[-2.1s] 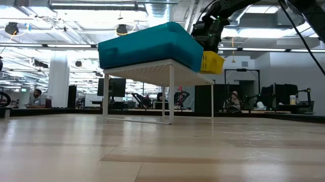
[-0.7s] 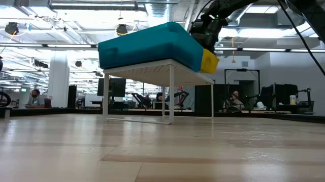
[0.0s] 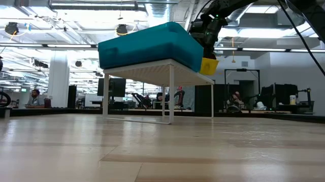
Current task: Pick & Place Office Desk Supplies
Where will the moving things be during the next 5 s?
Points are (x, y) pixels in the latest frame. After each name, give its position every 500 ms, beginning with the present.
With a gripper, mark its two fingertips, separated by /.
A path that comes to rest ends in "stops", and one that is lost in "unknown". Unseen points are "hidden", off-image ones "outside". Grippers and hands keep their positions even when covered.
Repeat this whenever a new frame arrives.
robot's left gripper: outside outside outside outside outside (89, 15)/(86, 8) (83, 25)/(81, 21) (85, 42)/(85, 42) (89, 64)/(89, 64) (89, 46)/(89, 46) (82, 32)/(82, 32)
robot's right gripper: (196, 67)/(196, 67) (195, 66)/(197, 68) (196, 67)/(197, 68) (205, 59)/(206, 61) (207, 27)/(208, 30) (213, 1)/(214, 4) outside outside outside outside outside

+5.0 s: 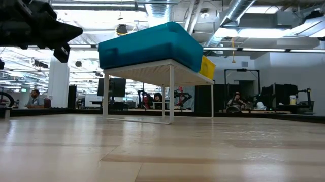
robot's left gripper: (82, 32)/(82, 32) (84, 40)/(84, 40) (85, 41)/(85, 41) (85, 42)/(85, 42) (85, 43)/(85, 43) stops
robot's right gripper: outside outside outside outside outside (197, 1)/(194, 5) (232, 30)/(229, 33) (236, 33)/(234, 35) (241, 39)/(238, 42) (257, 50)/(254, 51) (260, 43)/(257, 45)

